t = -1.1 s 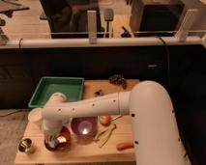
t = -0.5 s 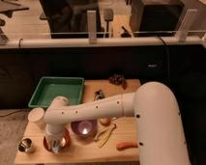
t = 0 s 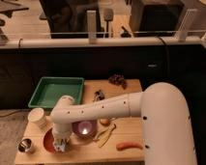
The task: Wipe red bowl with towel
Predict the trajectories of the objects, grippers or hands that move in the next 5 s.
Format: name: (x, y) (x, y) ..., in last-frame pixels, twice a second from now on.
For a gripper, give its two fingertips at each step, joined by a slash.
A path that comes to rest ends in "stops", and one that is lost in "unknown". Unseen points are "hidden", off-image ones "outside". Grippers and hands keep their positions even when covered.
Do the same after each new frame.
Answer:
blue-gray towel: (60, 146) (59, 139) (59, 138) (62, 141) (64, 143) (64, 138) (57, 138) (55, 144) (57, 147) stops
red bowl: (56, 140) (56, 140) (56, 141) (57, 142) (57, 144) (60, 141) (61, 139) stops
robot's right gripper: (60, 145)/(58, 145) (59, 137)/(57, 137) (51, 135)/(49, 136) (48, 148)/(47, 148) (59, 147)/(57, 148) (62, 135)/(60, 136) (53, 137)/(51, 137) (50, 144)/(49, 144) (53, 146)/(51, 147) stops

